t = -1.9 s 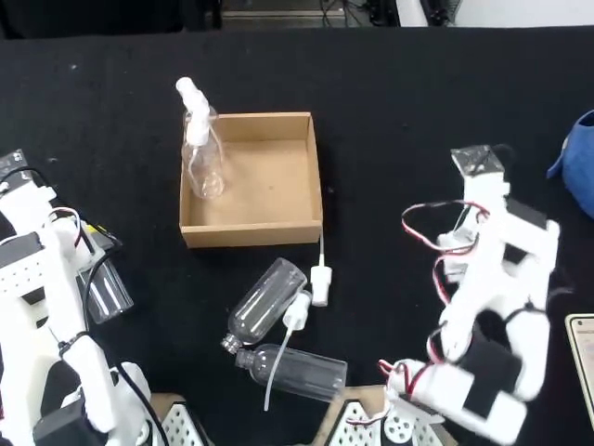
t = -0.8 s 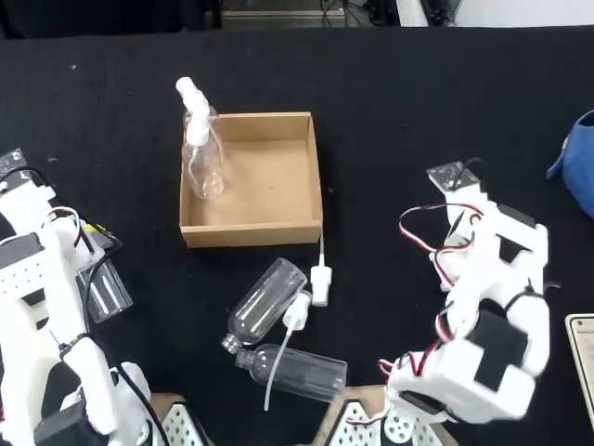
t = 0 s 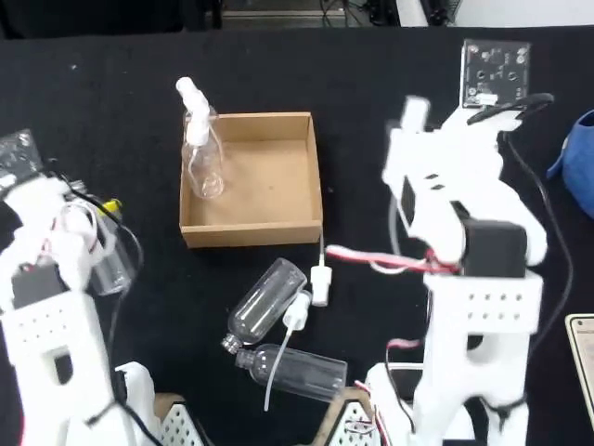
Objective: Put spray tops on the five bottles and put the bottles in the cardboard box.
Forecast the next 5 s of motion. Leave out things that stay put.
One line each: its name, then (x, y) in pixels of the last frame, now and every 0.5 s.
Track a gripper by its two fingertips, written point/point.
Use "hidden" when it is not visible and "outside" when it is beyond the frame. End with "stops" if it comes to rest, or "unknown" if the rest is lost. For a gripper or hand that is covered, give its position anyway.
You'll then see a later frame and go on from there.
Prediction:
clear plastic bottle: (100, 242) (142, 240) (184, 239) (226, 238) (231, 223) (234, 218) (235, 208) (235, 208) (235, 208) (235, 208) (224, 203)
white spray top with tube: (403, 165) (359, 144) (315, 123) (271, 101) (263, 97) (260, 98) (260, 98) (230, 141) (232, 171) (233, 183) (221, 177)
left gripper: (72, 210)/(118, 202) (119, 209)/(166, 212) (165, 208)/(214, 221) (212, 207)/(262, 231) (217, 193)/(268, 214) (221, 187)/(271, 208) (216, 175)/(271, 194) (216, 175)/(271, 194) (216, 175)/(271, 194) (216, 175)/(271, 194) (203, 172)/(258, 189)
right gripper: (394, 125)/(425, 128) (349, 104)/(384, 106) (305, 83)/(343, 83) (261, 62)/(303, 60) (252, 58)/(295, 56) (249, 61)/(291, 59) (249, 62)/(291, 60) (209, 114)/(246, 101) (209, 143)/(253, 115) (292, 153)/(320, 136) (368, 168)/(384, 167)

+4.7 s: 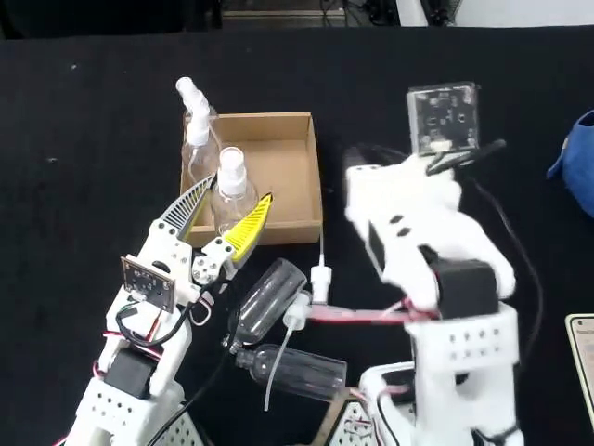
clear plastic bottle: (235, 208) (216, 199) (204, 190) (212, 191) (208, 185) (201, 179) (197, 178) (196, 178) (197, 182) (198, 190) (200, 198)
white spray top with tube: (233, 183) (213, 174) (188, 163) (199, 164) (200, 161) (193, 156) (187, 154) (187, 154) (187, 158) (189, 167) (190, 177)
left gripper: (216, 175)/(271, 194) (194, 171)/(249, 185) (174, 161)/(232, 164) (186, 162)/(238, 166) (185, 158)/(236, 165) (179, 152)/(228, 158) (174, 150)/(224, 155) (172, 151)/(223, 155) (173, 154)/(222, 160) (174, 164)/(222, 169) (176, 173)/(223, 178)
right gripper: (347, 151)/(364, 146) (382, 179)/(397, 181) stops

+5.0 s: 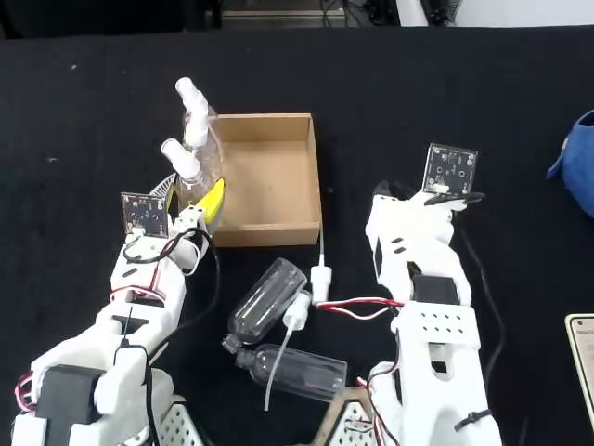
left gripper: (176, 173)/(223, 178) (176, 173)/(223, 178) (176, 173)/(226, 180) (169, 173)/(233, 182) (155, 172)/(224, 180) (151, 184)/(221, 193) (148, 194)/(198, 198) (157, 212)/(191, 215) (166, 255)/(194, 256) (212, 289)/(243, 303) (243, 295)/(275, 316)
right gripper: (382, 182)/(396, 184) (382, 182)/(396, 184) (382, 182)/(396, 184) (382, 182)/(396, 184) (382, 182)/(396, 184) (382, 182)/(396, 184) (382, 182)/(396, 184) (382, 182)/(396, 184) (382, 181)/(396, 182) (397, 176)/(411, 177) (406, 173)/(419, 174)

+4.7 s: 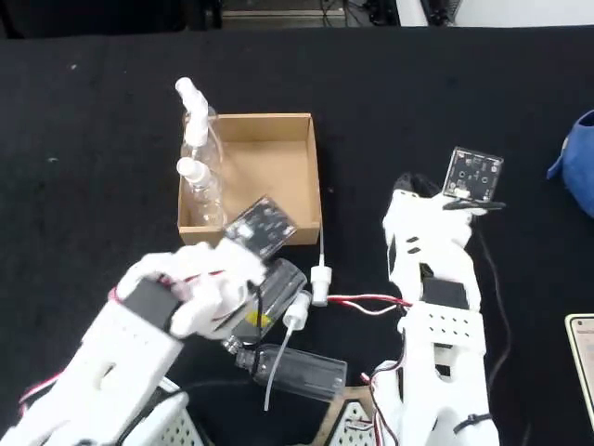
clear plastic bottle: (265, 304) (265, 306) (262, 304) (236, 311) (163, 297) (126, 303) (157, 315) (133, 304) (72, 277) stops
left gripper: (234, 302)/(267, 321) (249, 291)/(280, 312) (248, 295)/(277, 329) (226, 295)/(246, 330) (151, 283)/(171, 319) (110, 291)/(135, 326) (145, 301)/(163, 341) (119, 293)/(146, 319) (52, 273)/(97, 272) (48, 265)/(92, 257) (44, 256)/(86, 242)

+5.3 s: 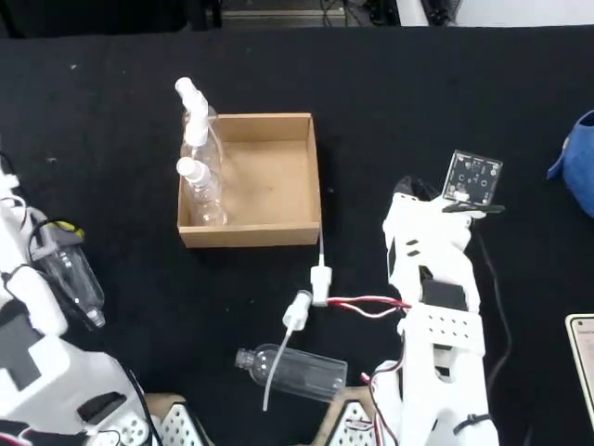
clear plastic bottle: (71, 274) (66, 294) (65, 305) (65, 306) (65, 306) (65, 305) (68, 306) (84, 311) (77, 310) (76, 317) (78, 318)
left gripper: (42, 251)/(83, 233) (16, 292)/(46, 265) (0, 315)/(18, 287) (15, 306)/(29, 298) (41, 285)/(70, 314) (49, 288)/(75, 321) (54, 296)/(80, 331) (48, 325)/(84, 352) (46, 325)/(83, 350) (50, 323)/(87, 350) (46, 334)/(83, 355)

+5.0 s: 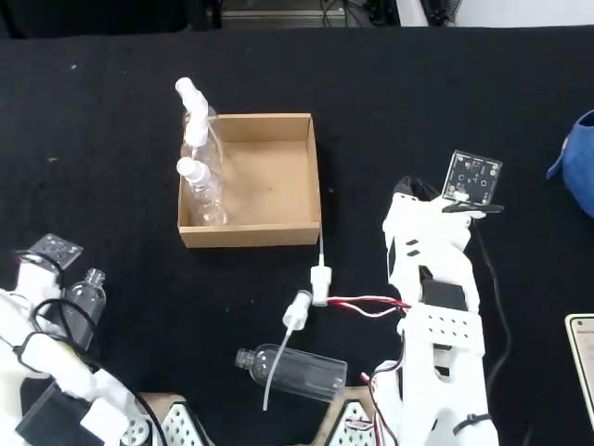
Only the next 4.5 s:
clear plastic bottle: (78, 318) (75, 315) (79, 315) (85, 318) (88, 318) (86, 311) (81, 304) stops
left gripper: (46, 334)/(83, 355) (43, 340)/(79, 356) (50, 341)/(90, 357) (56, 343)/(97, 359) (61, 345)/(101, 358) (65, 343)/(107, 344) (69, 336)/(112, 328) stops
right gripper: (405, 177)/(418, 179) (405, 177)/(418, 179) (405, 177)/(418, 179) (405, 177)/(418, 179) (395, 183)/(408, 185) (377, 221)/(389, 217) (356, 279)/(365, 265) (315, 314)/(316, 293) (300, 321)/(296, 298) (304, 321)/(295, 303)

